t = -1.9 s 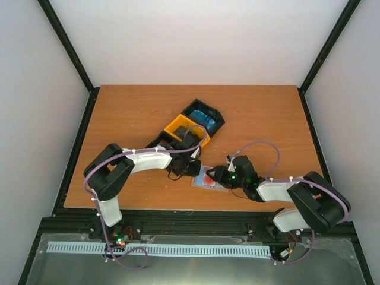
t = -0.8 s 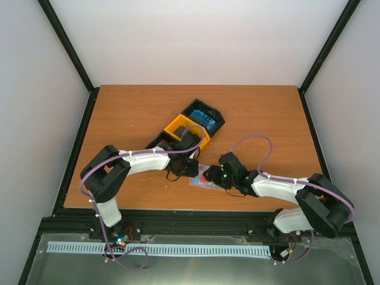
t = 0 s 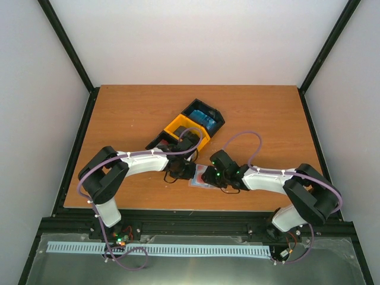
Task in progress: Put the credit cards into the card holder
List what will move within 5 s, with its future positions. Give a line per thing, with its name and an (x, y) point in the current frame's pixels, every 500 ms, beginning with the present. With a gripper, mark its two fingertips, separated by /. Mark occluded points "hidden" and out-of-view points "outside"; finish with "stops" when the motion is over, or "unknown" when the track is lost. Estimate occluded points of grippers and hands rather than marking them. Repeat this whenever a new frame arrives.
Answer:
red and white credit card: (203, 176) (203, 176) (203, 176) (203, 176) (205, 175) (206, 175) (215, 177) stops
robot's left gripper: (191, 177)/(192, 177) (189, 172)/(195, 173) (195, 176)/(199, 176) (195, 177)/(201, 177) (198, 177)/(203, 177) (201, 177)/(207, 176) (216, 171)/(222, 170) (215, 170)/(223, 170) (190, 140)/(205, 143) (193, 128)/(204, 129) (191, 135)/(200, 136)
robot's right gripper: (202, 177)/(207, 179) (205, 174)/(213, 176) (212, 179)/(220, 181) (211, 180)/(218, 181) (208, 180)/(211, 180) (209, 179)/(212, 180) (226, 170)/(231, 172) (232, 169)/(237, 170) (219, 164)/(228, 166) (216, 150)/(225, 153) (209, 148)/(217, 151)

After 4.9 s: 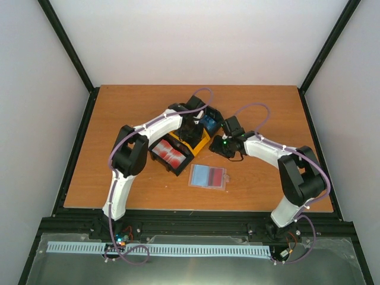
robot's left gripper: (191, 135)/(200, 137) (190, 137)/(199, 139) (193, 139)/(199, 140) (189, 137)/(197, 139) (191, 137)/(199, 139) (194, 139)/(200, 140) (196, 138)/(200, 139) (199, 143)/(203, 143) (198, 143)/(203, 143) (200, 143)/(201, 143) (196, 141)/(197, 141)
robot's right gripper: (210, 148)/(217, 151) (206, 149)/(212, 152) (202, 146)/(208, 149) (201, 145)/(207, 148) (202, 146)/(207, 148) (201, 145)/(207, 148) (202, 146)/(206, 148) (202, 146)/(206, 147) (203, 146)/(207, 148) (208, 148)/(212, 150) (210, 148)/(214, 150)

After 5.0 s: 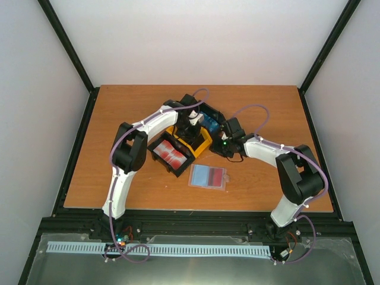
black credit card: (197, 141) (197, 140) (198, 122) (205, 126) (210, 128) (214, 137) (221, 167) (216, 174) (215, 175) stops
robot's left gripper: (196, 141)/(197, 141) (198, 142)/(198, 142) (197, 121)/(197, 121) (204, 125)/(204, 125) (208, 126)/(208, 126) (204, 130)/(209, 129) (195, 165)/(207, 166) (190, 177)/(198, 179) (189, 178)/(196, 180) stops
robot's right gripper: (210, 148)/(214, 150) (211, 148)/(215, 150) (211, 129)/(218, 131) (214, 126)/(220, 128) (213, 128)/(214, 130) (216, 132)/(217, 132) (222, 169)/(222, 169) (217, 174)/(217, 174) (214, 173)/(214, 173) stops

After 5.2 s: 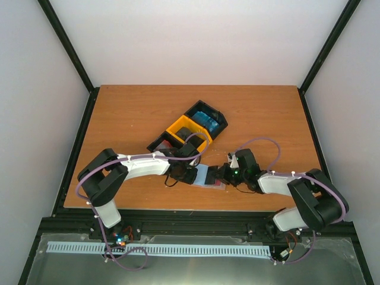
black credit card: (211, 175) (209, 175) (206, 175) (205, 175) (203, 175) stops
robot's left gripper: (189, 178)/(194, 179) (189, 178)/(194, 179) (189, 178)/(194, 179) (190, 179)/(195, 180) (191, 179)/(195, 181) (187, 174)/(192, 176) (187, 176)/(188, 176) (187, 179)/(188, 179) (187, 176)/(190, 177) (178, 137)/(193, 139) (173, 148)/(182, 149)
robot's right gripper: (212, 174)/(212, 174) (210, 174)/(210, 174) (206, 174)/(208, 176) (206, 172)/(214, 178) (201, 173)/(209, 177) (199, 172)/(207, 177) (202, 173)/(208, 177) (199, 174)/(206, 176) (201, 168)/(210, 170) (214, 163)/(224, 166) (216, 167)/(226, 170)

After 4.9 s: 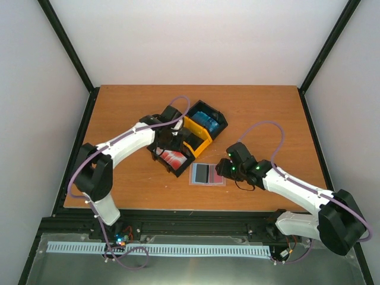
clear plastic card holder: (208, 175) (208, 175) (208, 175) (208, 175) (213, 176) (213, 176) (213, 176) (214, 178) stops
red and white credit card: (216, 175) (216, 175) (216, 175) (216, 175) (221, 177) (221, 177) (221, 177) (223, 179) stops
black credit card: (202, 173) (202, 173) (202, 173) (202, 173) (207, 176) (207, 176) (207, 176) (209, 176) stops
red and white credit card: (176, 160) (176, 160) (176, 160) (179, 161) (185, 164) (184, 164) (184, 164) (186, 161) (187, 158) (188, 145) (191, 137)
robot's left gripper: (172, 146)/(182, 148) (173, 155)/(181, 156) (174, 156)/(182, 158) (176, 159)/(184, 159) (184, 161)/(189, 161) (188, 166)/(193, 165) (189, 167)/(193, 167) (188, 161)/(188, 162) (187, 157)/(187, 157) (186, 143)/(186, 143) (189, 134)/(189, 134)
robot's right gripper: (217, 167)/(226, 170) (215, 168)/(224, 171) (215, 168)/(224, 171) (214, 168)/(223, 171) (214, 169)/(223, 172) (214, 169)/(223, 172) (214, 169)/(223, 172) (214, 168)/(223, 171) (203, 163)/(212, 165) (193, 148)/(202, 151) (192, 139)/(192, 140)

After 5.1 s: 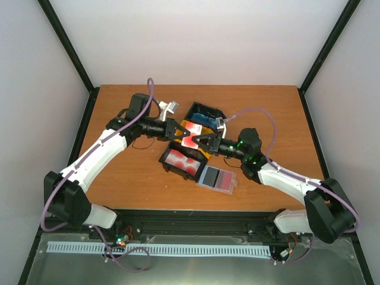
red and white credit card: (192, 135) (195, 132) (195, 133) (195, 133) (194, 133) (193, 133) (195, 133) (203, 134) (217, 137) (229, 153) (238, 165)
red and white credit card: hidden hidden hidden hidden hidden hidden (190, 132) (187, 130) (189, 140) (195, 159) (199, 173)
robot's left gripper: (188, 134)/(189, 133) (184, 131)/(185, 131) (184, 137)/(185, 137) (180, 135)/(185, 133) (183, 138)/(184, 137) (185, 141)/(186, 140) (186, 139)/(187, 139) (181, 134)/(181, 134) (188, 149)/(188, 149) (202, 179)/(202, 179) (194, 175)/(194, 175)
robot's right gripper: (193, 138)/(193, 139) (196, 136)/(196, 136) (196, 136)/(196, 136) (196, 136)/(196, 136) (195, 136)/(195, 136) (194, 137)/(194, 137) (195, 136)/(195, 136) (202, 137)/(202, 137) (220, 139)/(220, 139) (237, 166)/(237, 166) (237, 167)/(237, 167)

